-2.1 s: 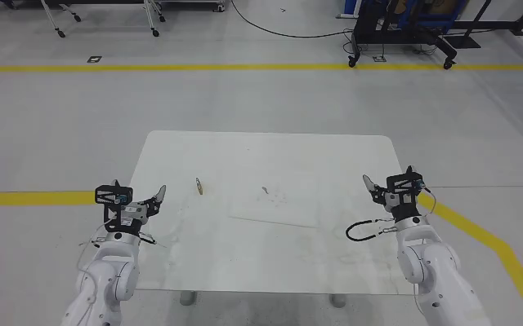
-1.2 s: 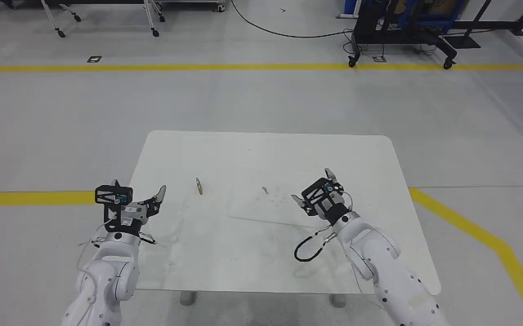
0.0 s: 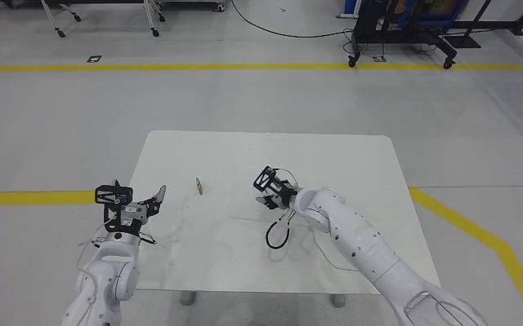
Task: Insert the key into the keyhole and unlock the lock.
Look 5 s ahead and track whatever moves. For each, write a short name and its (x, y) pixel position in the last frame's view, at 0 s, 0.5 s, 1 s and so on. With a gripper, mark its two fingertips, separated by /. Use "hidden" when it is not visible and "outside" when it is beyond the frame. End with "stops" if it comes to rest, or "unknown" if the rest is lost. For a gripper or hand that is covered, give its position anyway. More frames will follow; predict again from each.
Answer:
small silver key: (265, 190) hidden hidden (289, 191) (290, 193) (281, 186) (282, 182) (277, 182) stops
robot's left gripper: (116, 182)/(169, 187) (116, 182)/(169, 187) (116, 182)/(169, 187) (116, 182)/(169, 187) (142, 183)/(184, 191) (225, 177)/(219, 170) (261, 173)/(261, 166) (271, 178)/(274, 176) stops
robot's right gripper: (256, 202)/(274, 179) (259, 190)/(263, 184) (267, 178)/(267, 178) (294, 191)/(295, 191) (292, 190)/(292, 189) (283, 176)/(283, 176) (286, 175)/(286, 175) (278, 174)/(278, 173) (279, 172)/(279, 172) (275, 175)/(275, 175) (275, 175)/(275, 175)

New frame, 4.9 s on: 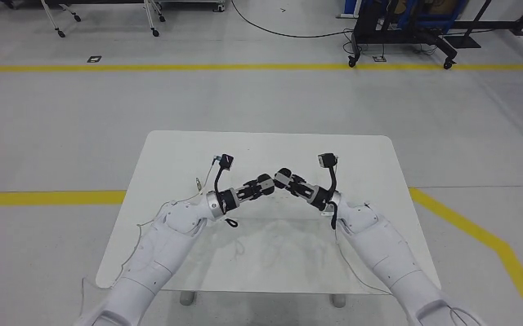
small silver key: (274, 181) (272, 178) (269, 183) (272, 195) (272, 198) (274, 197) (281, 191) (285, 188) stops
robot's left gripper: (275, 181)/(275, 181) (271, 177)/(271, 177) (264, 183)/(265, 183) (267, 193)/(267, 193) (269, 197)/(269, 197) (268, 196)/(268, 196) (253, 182)/(260, 186) (192, 164)/(209, 172) (164, 181)/(204, 188) (176, 184)/(211, 187) (187, 179)/(207, 180)
robot's right gripper: (275, 174)/(275, 174) (276, 174)/(277, 174) (283, 183)/(286, 180) (275, 196)/(279, 193) (271, 199)/(274, 197) (273, 200)/(274, 200) (279, 195)/(279, 194) (291, 188)/(291, 188) stops

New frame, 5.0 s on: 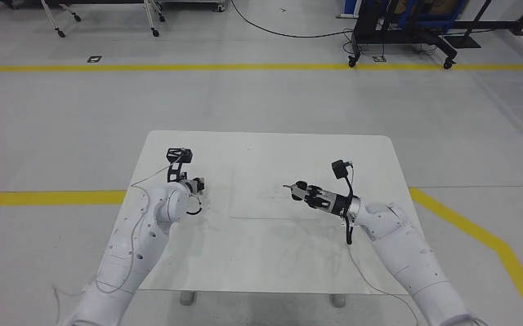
small silver key: (288, 187) (288, 187) (288, 187) (288, 187) (288, 187) (288, 187) (288, 184) (288, 172) (288, 159) (277, 162) (288, 162)
brass padlock: (199, 187) (204, 187) (210, 188) (212, 192) (212, 196) (213, 191) (221, 178) (244, 180) (266, 181) (267, 182) (262, 179)
robot's left gripper: (187, 179)/(207, 180) (201, 181)/(202, 181) (214, 182)/(215, 183) (215, 191)/(216, 191) (210, 191)/(218, 196) (211, 192)/(211, 192) (218, 175)/(218, 175) (220, 171)/(220, 171) (265, 180)/(265, 180) (272, 178)/(272, 178) (268, 172)/(268, 171)
robot's right gripper: (291, 188)/(291, 188) (291, 188)/(291, 188) (291, 188)/(291, 188) (291, 188)/(291, 188) (291, 188)/(291, 188) (291, 188)/(291, 188) (291, 188)/(291, 188) (287, 186)/(287, 185) (289, 162)/(289, 162) (279, 162)/(279, 162) (293, 162)/(293, 162)

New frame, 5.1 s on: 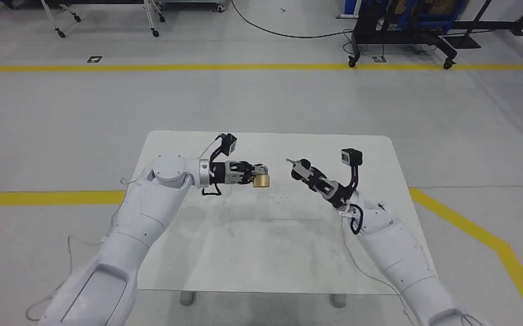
small silver key: (292, 161) (292, 160) (292, 176) (287, 175) (288, 196) (290, 192) (289, 191) (289, 190) (288, 188) (286, 182) (285, 177)
brass padlock: (261, 178) (261, 178) (263, 178) (272, 182) (279, 179) (281, 179) (282, 180) (283, 181) (283, 180) (281, 174) (280, 170)
robot's left gripper: (268, 172)/(268, 171) (269, 174)/(269, 174) (269, 175)/(269, 175) (279, 179)/(280, 178) (287, 177)/(287, 177) (287, 176)/(287, 176) (288, 177)/(289, 177) (289, 178)/(289, 178) (289, 179)/(289, 179) (289, 180)/(290, 180) (282, 163)/(282, 162)
robot's right gripper: (294, 164)/(294, 164) (294, 163)/(294, 163) (296, 178)/(296, 178) (290, 177)/(291, 177) (293, 197)/(293, 196) (294, 192)/(294, 192) (291, 192)/(291, 192) (291, 190)/(291, 190) (292, 189)/(292, 189) (291, 191)/(293, 182) (288, 218)/(306, 173)

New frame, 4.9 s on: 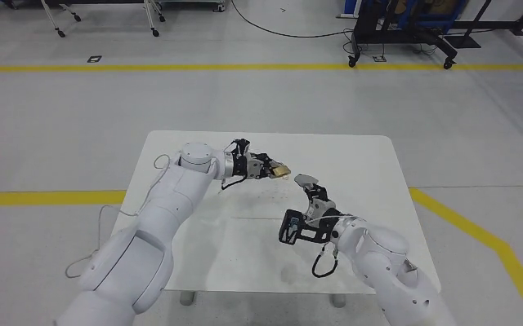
small silver key: (285, 177) (287, 180) (288, 183) (288, 185) (282, 177) (285, 167) (285, 168) (284, 167) (286, 167) (289, 166) (289, 177)
brass padlock: (279, 170) (282, 171) (285, 172) (284, 174) (280, 167) (281, 156) (282, 155) (281, 154) (283, 156) (286, 156) (285, 166)
robot's left gripper: (283, 166)/(283, 166) (285, 159)/(285, 158) (289, 166)/(289, 165) (289, 169)/(289, 169) (286, 167)/(286, 167) (283, 145)/(283, 144) (287, 147)/(287, 147) stops
robot's right gripper: (287, 215)/(303, 172) (281, 215)/(289, 195) (282, 193)/(282, 193) (285, 190)/(285, 190) (279, 212)/(294, 176) (283, 183)/(302, 162) (289, 166)/(289, 165) (283, 173)/(292, 163) (283, 171)/(290, 163) (288, 165)/(289, 165) (296, 163)/(297, 162)

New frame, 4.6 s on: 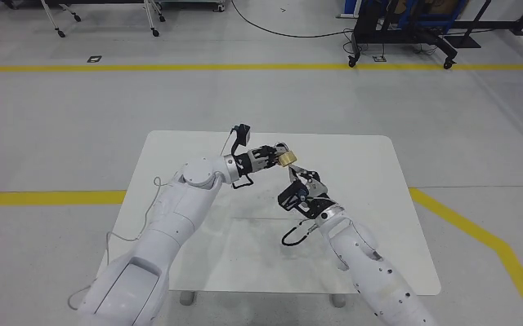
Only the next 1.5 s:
small silver key: (290, 166) (288, 180) (286, 194) (284, 208)
brass padlock: (286, 156) (285, 169) (284, 182) (283, 196)
robot's left gripper: (289, 150)/(290, 149) (289, 148)/(289, 148) (285, 161)/(286, 160) (278, 193)/(288, 192)
robot's right gripper: (290, 164)/(291, 164) (295, 163)/(296, 163) (297, 178)/(334, 147) (322, 176)/(363, 144)

